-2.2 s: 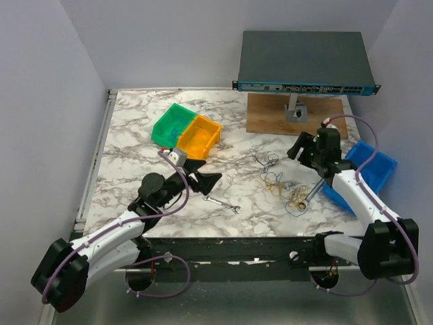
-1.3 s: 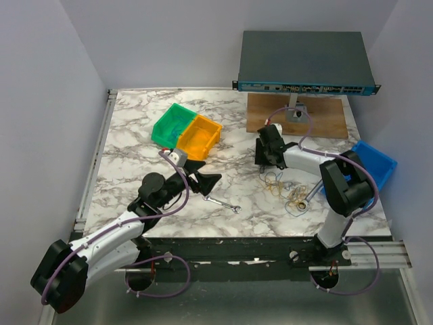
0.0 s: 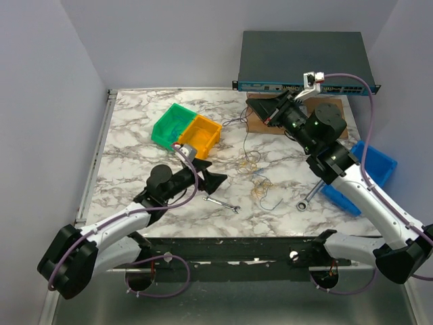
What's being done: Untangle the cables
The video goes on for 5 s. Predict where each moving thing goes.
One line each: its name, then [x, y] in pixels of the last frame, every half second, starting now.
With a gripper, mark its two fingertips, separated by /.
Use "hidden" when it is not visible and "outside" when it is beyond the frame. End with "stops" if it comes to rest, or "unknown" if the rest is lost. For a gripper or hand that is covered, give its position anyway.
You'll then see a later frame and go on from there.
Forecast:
dark purple cable: [242, 131] [234, 127] [266, 128] [322, 133] hidden hidden [350, 184] [350, 183] stops
yellow cable: [251, 171] [244, 174] [234, 172] [215, 169] stops
yellow cable: [261, 188] [256, 185] [247, 182] [231, 176] stops
light blue cable: [265, 191] [257, 188] [247, 185] [229, 181] stops
robot's left gripper: [213, 163]/[227, 175] [224, 159]/[237, 170] [224, 164]/[224, 164] [202, 161]/[202, 161] [204, 162]/[204, 162] [208, 161]/[208, 161] stops
robot's right gripper: [248, 100]/[248, 100] [233, 104]/[234, 104] [289, 96]/[289, 96] [332, 121]/[333, 122] [351, 125]/[352, 125] [404, 130]/[405, 130] [393, 161]/[394, 164] [362, 158]/[371, 176] [356, 152]/[367, 172] [343, 153]/[355, 166] [344, 161]/[345, 162]

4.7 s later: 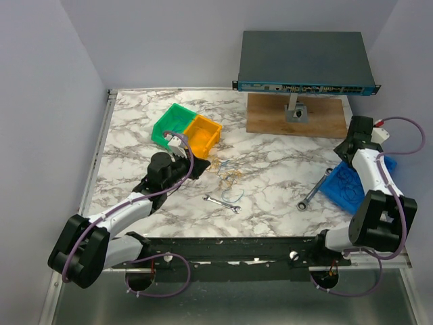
dark purple cable: [348, 184] [346, 179] [340, 167] [345, 163] [350, 159] [354, 156] stops
yellow cable: [217, 167] [217, 167] [217, 169] [216, 169] [214, 170] [213, 171] [212, 171] [210, 171] [200, 169] [195, 167] [196, 168]
yellow cable: [231, 176] [231, 176] [231, 176] [229, 177] [226, 178] [224, 179] [223, 179] [226, 178] [242, 170] [244, 167] [231, 165]
light blue cable: [229, 181] [229, 181] [229, 181] [229, 184] [229, 186] [229, 189] [229, 191] [228, 190] [224, 180] [216, 177] [208, 181]
blue bin: [357, 179] [354, 176] [340, 158] [345, 156] [351, 154] [356, 153] stops
large ratchet wrench: [315, 190] [313, 188] [307, 186] stops
robot's left gripper: [210, 162]/[210, 162] [210, 162]/[210, 162] [209, 163]/[209, 163] [209, 164]/[209, 164] [207, 160]/[207, 160] [205, 162]/[206, 162] [205, 163]/[205, 163] [200, 163]/[200, 163] [175, 160]/[175, 160] [175, 163]/[175, 163] [184, 163]/[185, 163]
robot's right gripper: [342, 155]/[352, 165] [341, 159]/[342, 159] [326, 149]/[328, 149] [329, 141]/[352, 139] [274, 138]/[296, 135] [232, 175]/[245, 173] [226, 173]/[235, 171] [237, 172]/[237, 172] [295, 160]/[295, 160] [303, 162]/[304, 162] [250, 157]/[270, 159]

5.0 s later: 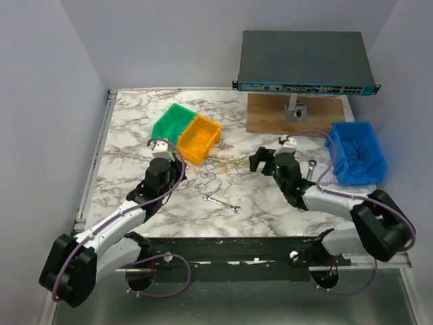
yellow cable: [196, 168] [197, 169] [192, 170] [173, 166] [176, 166] [176, 137] [179, 124] [173, 136] [170, 138] [178, 128] [188, 135]
yellow cable: [231, 165] [225, 167] [228, 163] [280, 153] [292, 150] [278, 151] [262, 154] [227, 151] [206, 142] [199, 140] [198, 139]
light blue cable: [208, 181] [208, 181] [216, 178] [205, 181] [195, 181] [192, 180] [191, 191] [191, 195] stops
robot's left gripper: [184, 163]/[185, 163] [187, 162]/[187, 162] [187, 161]/[187, 161] [168, 161]/[168, 161] [170, 160]/[170, 160] [173, 131]/[173, 131] [177, 115]/[177, 115] [170, 133]/[170, 133] [162, 132]/[162, 132] [172, 125]/[173, 125] [182, 97]/[182, 97]
robot's right gripper: [250, 157]/[271, 159] [227, 165]/[247, 162] [241, 159]/[242, 159] [296, 159]/[297, 159] [302, 159]/[302, 159] [284, 154]/[284, 154] [273, 153]/[274, 153] [235, 139]/[236, 139] [198, 125]/[209, 122] [213, 133]/[230, 129] [250, 155]/[266, 152]

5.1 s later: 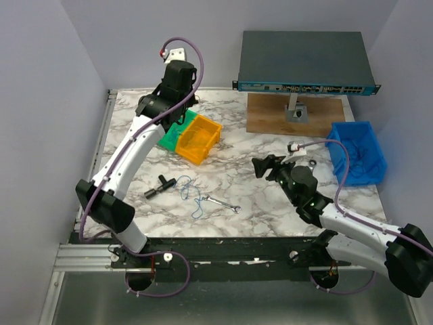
yellow cable: [190, 137] [198, 140] [199, 142] [199, 141] [199, 141] [200, 140] stops
robot's left gripper: [187, 95]/[187, 95] [201, 136]/[201, 136] [207, 138]/[207, 138] [195, 112]/[196, 112] [187, 91]/[187, 90] [200, 123]/[200, 123] [200, 139]/[201, 139] [186, 131]/[207, 129] [179, 184]/[202, 184] [185, 191]/[199, 192] [191, 188]/[191, 188]
robot's right gripper: [253, 158]/[269, 157] [259, 163]/[274, 162] [262, 162]/[277, 162] stops

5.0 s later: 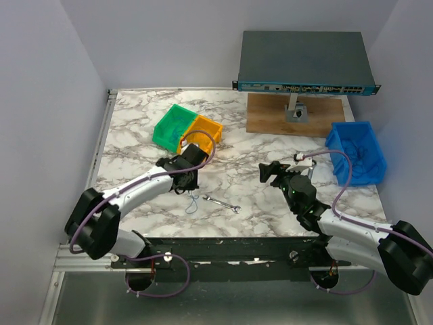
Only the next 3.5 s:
light blue cable: [191, 197] [166, 160] [172, 133] [176, 131] [177, 130] stops
robot's left gripper: [191, 186]/[191, 186] [171, 147]/[172, 147] [166, 109]/[166, 109] [180, 129]/[180, 129] [170, 118]/[185, 115] [159, 146]/[182, 142] [147, 157]/[171, 157] [139, 151]/[162, 152]
robot's right gripper: [260, 163]/[279, 164] [261, 163]/[279, 164] [261, 163]/[279, 164] [261, 163]/[279, 164] [261, 163]/[279, 164] [264, 152]/[283, 152] [274, 160]/[296, 159] [292, 153]/[312, 156]

